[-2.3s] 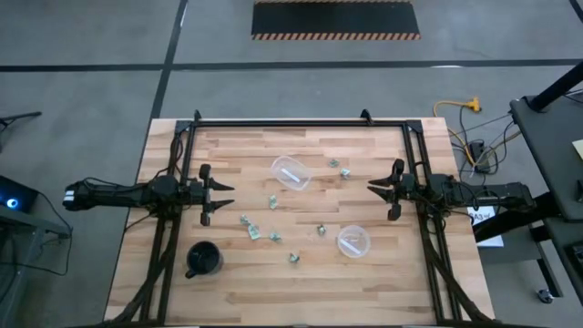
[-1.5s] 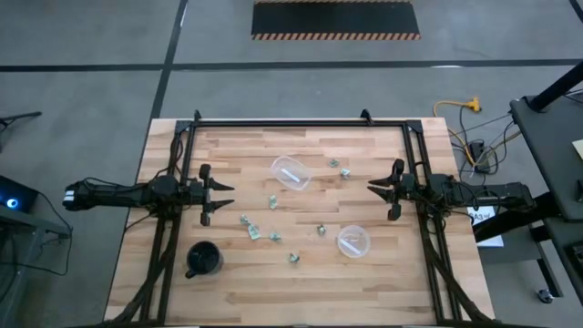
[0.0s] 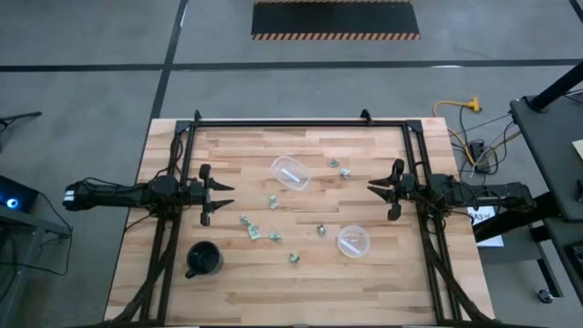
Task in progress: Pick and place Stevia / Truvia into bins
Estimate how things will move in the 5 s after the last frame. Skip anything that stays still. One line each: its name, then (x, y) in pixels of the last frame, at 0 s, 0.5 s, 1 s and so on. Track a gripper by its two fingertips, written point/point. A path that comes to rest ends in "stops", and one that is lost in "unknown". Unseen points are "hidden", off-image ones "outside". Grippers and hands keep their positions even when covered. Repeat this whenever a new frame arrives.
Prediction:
robot's right gripper: (367, 187)/(368, 183) (369, 184)/(369, 180) (406, 155)/(407, 151) (413, 136)/(415, 134) (399, 137)/(401, 134) (383, 145)/(385, 141) (372, 154)/(373, 150) (362, 153)/(363, 150) (351, 158)/(351, 155) (350, 159)/(350, 155) (348, 172)/(349, 159)

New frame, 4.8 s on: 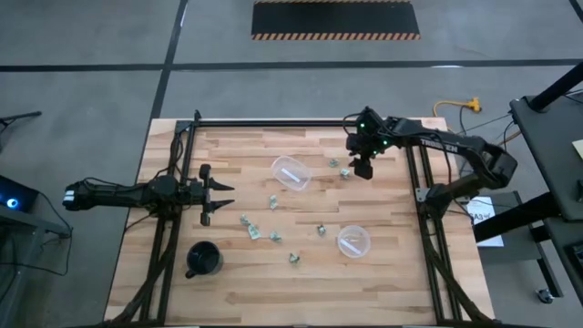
crumpled green sweetener packet: (345, 172) (345, 172) (345, 172) (345, 172) (345, 172) (345, 172) hidden hidden (338, 202) (342, 211) (348, 225)
robot's right gripper: (349, 166)/(349, 157) (349, 178)/(350, 165) (345, 184)/(345, 172) (341, 183)/(341, 172) (343, 181)/(343, 175) (343, 179)/(343, 179) (334, 182)/(334, 182) (324, 191)/(324, 191) (331, 200)/(331, 200) (344, 211)/(344, 211) (348, 229)/(348, 229)

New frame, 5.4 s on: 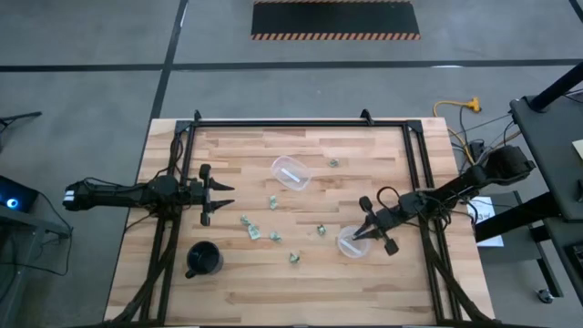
robot's right gripper: (352, 237)/(352, 237) (352, 237)/(352, 237) (352, 238)/(352, 238) (353, 241)/(351, 236) (355, 244)/(348, 231) (353, 244)/(345, 228) (338, 224)/(338, 208) (339, 187)/(347, 177) (330, 173)/(339, 163) (334, 160)/(345, 154) (329, 162)/(340, 156)

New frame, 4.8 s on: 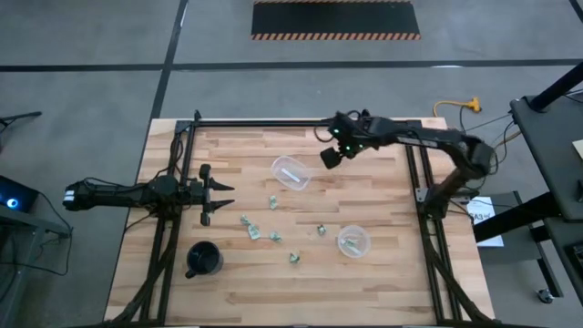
crumpled green sweetener packet: hidden (333, 163) (333, 163) (335, 163) (336, 163) (337, 163) hidden hidden hidden (345, 225) (346, 232)
robot's right gripper: (331, 160)/(341, 154) (329, 165)/(339, 158) (329, 163)/(340, 156) (330, 170)/(340, 163) (329, 168)/(338, 161) (331, 170)/(337, 164) (333, 168)/(333, 168) (326, 176)/(326, 176) (331, 188)/(332, 188) (342, 215)/(342, 215) (350, 240)/(350, 240)

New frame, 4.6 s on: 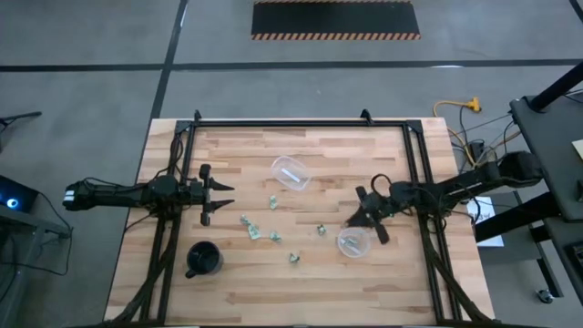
crumpled green sweetener packet: (345, 225) (346, 234) (346, 241) (348, 242) (351, 246) stops
robot's right gripper: (345, 224)/(345, 223) (349, 240)/(349, 240) (346, 241)/(345, 241) (346, 242)/(346, 241) (346, 242)/(342, 235) (342, 236)/(338, 224) (342, 236)/(338, 222) (330, 216)/(330, 200) (330, 194)/(330, 179) (348, 195)/(347, 180) (360, 196)/(359, 181)

